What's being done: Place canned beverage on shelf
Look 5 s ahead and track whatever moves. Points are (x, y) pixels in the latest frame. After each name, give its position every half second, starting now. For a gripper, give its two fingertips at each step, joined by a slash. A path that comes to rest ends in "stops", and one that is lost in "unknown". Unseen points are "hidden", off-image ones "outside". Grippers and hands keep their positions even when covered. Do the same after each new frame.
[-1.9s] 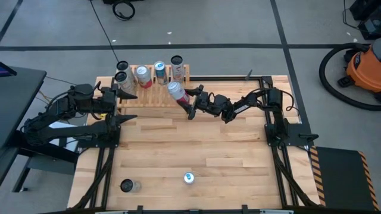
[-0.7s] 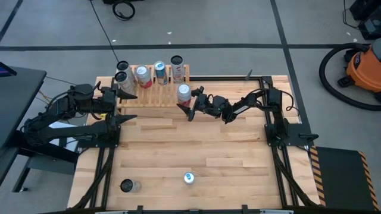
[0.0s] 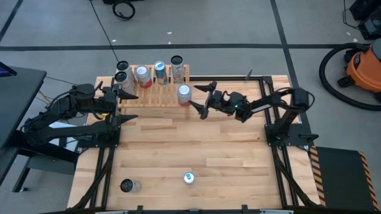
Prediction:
robot's left gripper: (139, 99)/(138, 116) (139, 99)/(138, 116) (143, 100)/(142, 117) (151, 96)/(151, 113) (158, 93)/(159, 110) (166, 89)/(169, 106) (166, 85)/(171, 101) (167, 87)/(170, 103) (166, 82)/(170, 98) (166, 81)/(170, 98) (162, 77)/(169, 93)
robot's right gripper: (188, 101)/(193, 86) (217, 104)/(219, 90) (226, 114)/(227, 100) stops

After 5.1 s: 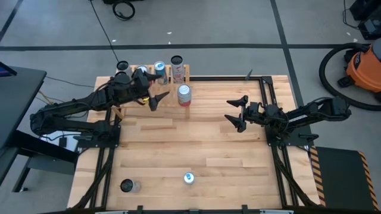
red and silver beverage can: (185, 95) (185, 95) (185, 95) (185, 95) (185, 95) (185, 95) (185, 95) (184, 94) (183, 93) (181, 91) (174, 89)
robot's left gripper: (162, 77)/(169, 92) (161, 76)/(168, 92) (171, 77)/(176, 94) (177, 79)/(181, 96) (182, 83)/(185, 100) (184, 84)/(186, 101) (185, 86)/(187, 102) (184, 86)/(186, 100) (183, 85)/(186, 97) (181, 83)/(185, 94) (178, 82)/(182, 93)

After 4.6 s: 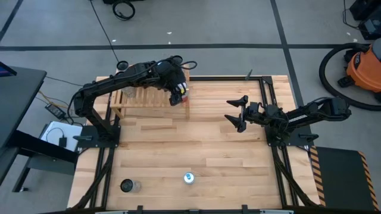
red and silver beverage can: (181, 91) (172, 89) (164, 86) (153, 89) (146, 91) (145, 92) (143, 91) hidden hidden hidden hidden
robot's left gripper: (180, 82)/(184, 93) (177, 80)/(181, 91) (163, 79)/(170, 89) (151, 81)/(161, 90) (142, 83)/(153, 91) (139, 86)/(151, 93) (142, 85)/(153, 91) (141, 84)/(152, 90) stops

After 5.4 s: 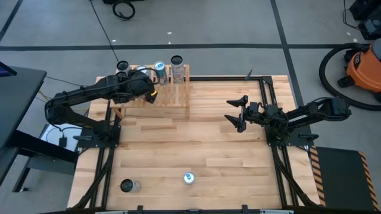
robot's left gripper: (136, 82)/(151, 89) (137, 81)/(151, 88) (138, 75)/(152, 83) (152, 81)/(163, 92) (154, 85)/(165, 96) (151, 84)/(162, 95) (155, 83)/(166, 94) (160, 86)/(167, 101) (158, 94)/(164, 110) (158, 101)/(164, 117) (164, 105)/(168, 122)
robot's right gripper: (225, 115)/(226, 101) (225, 115)/(226, 101) (225, 115)/(226, 101) (225, 115)/(226, 101) (225, 115)/(226, 101) (225, 115)/(226, 101) (225, 115)/(226, 101) (224, 115)/(226, 102) (226, 127)/(223, 112) (226, 120)/(225, 106) (228, 117)/(222, 105)

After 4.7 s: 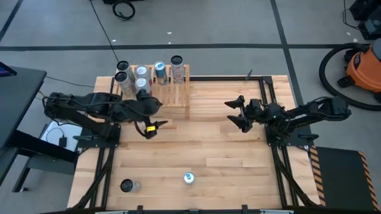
slim blue and silver can: (189, 178) (189, 178) (189, 178) (189, 178) (189, 178) (189, 178) (189, 178) (188, 177) (188, 177) (179, 170) (172, 141)
robot's left gripper: (162, 104)/(167, 121) (164, 105)/(168, 122) (163, 104)/(168, 121) (163, 105)/(168, 121) (162, 107)/(167, 123) (161, 107)/(166, 123) (161, 109)/(166, 125) (161, 110)/(166, 125) (161, 110)/(166, 125) (159, 110)/(164, 125) (150, 106)/(155, 121)
robot's right gripper: (227, 115)/(225, 103) (226, 125)/(219, 111) (216, 126)/(215, 113) (218, 122)/(216, 108) (205, 155)/(200, 140) (199, 182)/(192, 167) (191, 187)/(184, 171) (190, 187)/(185, 174) (188, 183)/(184, 172) (177, 176)/(175, 165) (169, 147)/(169, 136)

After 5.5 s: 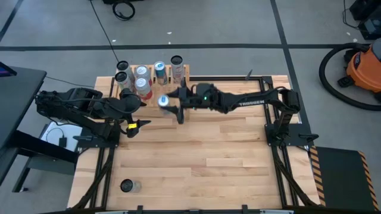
slim blue and silver can: (165, 105) (163, 100) (162, 95) (160, 90) stops
robot's right gripper: (161, 107)/(163, 97) (162, 89)/(164, 79) (155, 91)/(156, 81) (156, 89)/(157, 80) (156, 91)/(158, 82) (157, 87)/(159, 78) (157, 90)/(159, 80) (156, 89)/(158, 77) (162, 90)/(161, 76) (167, 112)/(163, 92) (173, 144)/(166, 124)

